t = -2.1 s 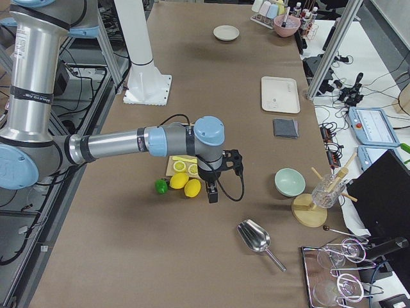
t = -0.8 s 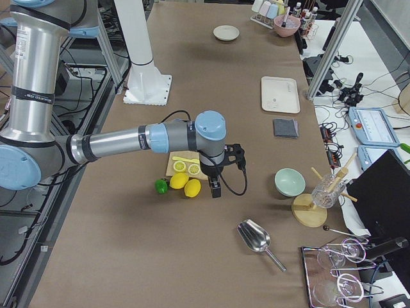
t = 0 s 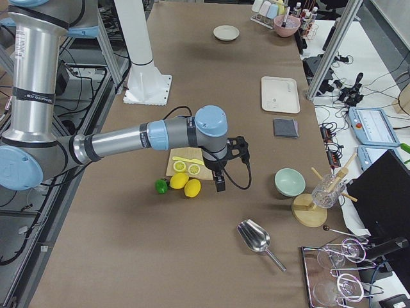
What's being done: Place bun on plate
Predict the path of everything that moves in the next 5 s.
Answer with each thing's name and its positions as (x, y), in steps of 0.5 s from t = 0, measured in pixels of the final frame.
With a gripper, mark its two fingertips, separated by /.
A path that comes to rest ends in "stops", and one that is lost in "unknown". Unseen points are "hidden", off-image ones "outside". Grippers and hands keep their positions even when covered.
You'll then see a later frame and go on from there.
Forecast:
robot's left gripper: outside outside (240, 3)/(237, 8) (237, 12)/(234, 16) (234, 16)/(231, 20) (231, 19)/(229, 23) (228, 21)/(227, 24) (227, 23)/(225, 26) (226, 25)/(225, 26) (226, 26)/(226, 26) (231, 25)/(231, 25)
robot's right gripper: (215, 167)/(220, 188) (217, 162)/(221, 183) (222, 147)/(223, 165) (220, 137)/(219, 154) (217, 133)/(215, 149) (216, 131)/(215, 147) stops

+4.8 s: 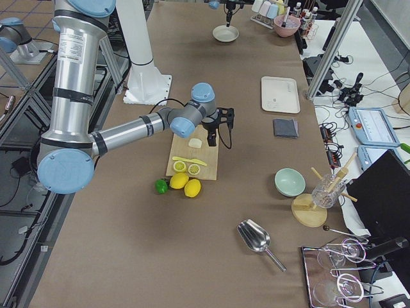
round cream plate: (225, 33) (232, 38) (233, 50) (229, 67) (222, 80) (217, 89) stops
robot's left gripper: (228, 26)/(228, 26) (232, 28)/(232, 28) (233, 40)/(233, 40) (225, 61)/(225, 61) (216, 77)/(215, 77) (217, 78)/(217, 79) (229, 61)/(230, 64) (246, 27)/(244, 32) (250, 11)/(247, 17) (247, 6)/(245, 13) (246, 6)/(245, 12)
robot's right gripper: (216, 129)/(214, 145) (216, 129)/(215, 145) (216, 129)/(215, 145) (216, 130)/(215, 146) (216, 129)/(215, 145) (215, 129)/(214, 145) (212, 130)/(210, 145) (205, 133)/(202, 147) (199, 136)/(196, 150) (197, 139)/(195, 151) (196, 140)/(195, 143)

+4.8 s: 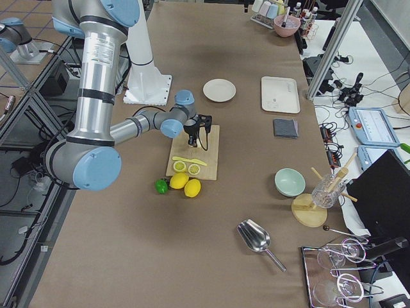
pale bun: (195, 142) (200, 129) (205, 117) (210, 104) (213, 93) (217, 88) stops
robot's left gripper: (246, 6)/(245, 12) (245, 6)/(244, 12) (244, 5)/(243, 11) (244, 5)/(243, 11) (244, 5)/(243, 11) (244, 6)/(243, 12) (244, 6)/(243, 12) (243, 6)/(242, 12) outside/(236, 5) outside outside
robot's right gripper: (197, 141)/(195, 147) (197, 137)/(196, 140) (206, 119)/(205, 120) (212, 102)/(212, 104) (214, 94)/(213, 96) (216, 88)/(215, 90) (218, 83)/(216, 91) (223, 77)/(219, 88) (236, 80)/(233, 91) (252, 98)/(252, 110) (252, 125)/(255, 140)

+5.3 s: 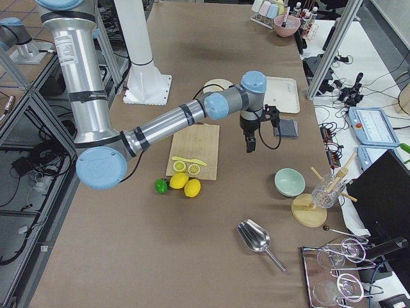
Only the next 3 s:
robot's right gripper: (237, 147)/(240, 165) (213, 176)/(214, 196) (207, 185)/(207, 206) stops

